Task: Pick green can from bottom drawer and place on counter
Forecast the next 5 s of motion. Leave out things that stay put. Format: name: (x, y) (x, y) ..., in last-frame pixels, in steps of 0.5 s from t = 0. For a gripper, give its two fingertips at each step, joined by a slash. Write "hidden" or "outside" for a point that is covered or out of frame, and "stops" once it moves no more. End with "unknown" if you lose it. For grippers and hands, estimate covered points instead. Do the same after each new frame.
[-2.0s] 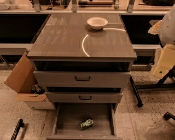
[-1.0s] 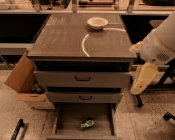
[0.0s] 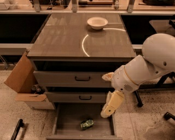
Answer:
robot gripper: (102, 77)/(103, 116) (98, 89)/(98, 125) (95, 97)/(96, 131) (94, 100)/(95, 133) (97, 101)/(100, 132) (100, 103)/(104, 132) (101, 106)/(107, 134) (101, 107)/(107, 134) (99, 109)/(106, 134) (97, 110)/(104, 134) (95, 111)/(101, 135)

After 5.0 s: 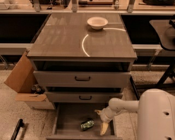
robot gripper: (95, 111)/(101, 135) (93, 111)/(101, 134) (92, 111)/(100, 134) (90, 111)/(99, 133) (88, 112)/(98, 133) (86, 113)/(98, 133) (85, 114)/(97, 132) (84, 115)/(96, 132) (83, 118)/(93, 132) (84, 122)/(90, 130) (85, 122)/(91, 130)

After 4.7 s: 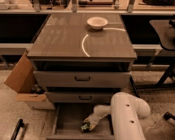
green can: (87, 126) (89, 126) (94, 124) (99, 120) (100, 120) (100, 121) (102, 120) (104, 119) (107, 116) (109, 114) (113, 108)
robot gripper: (84, 122)/(90, 130) (86, 122)/(92, 130) (91, 119)/(97, 128) (96, 115)/(102, 125) (97, 115)/(103, 125) (98, 115)/(103, 126) (99, 115)/(106, 126) (100, 113)/(108, 124) (103, 110)/(112, 122) (104, 108)/(113, 120) (108, 101)/(118, 114)

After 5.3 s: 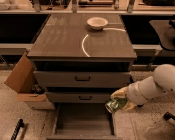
green can: (116, 104) (120, 96) (121, 92) (122, 80) (123, 68) (122, 58) (117, 51) (112, 45) (109, 42) (107, 41) (106, 40)
robot gripper: (111, 97)/(122, 110) (113, 89)/(125, 102) (114, 85)/(127, 98) (115, 73)/(126, 87) (116, 60)/(126, 76) (116, 50)/(124, 66) (112, 44)/(118, 59) (108, 38)/(114, 53) (106, 34)/(110, 48) (104, 34)/(107, 47) (103, 33)/(106, 46)

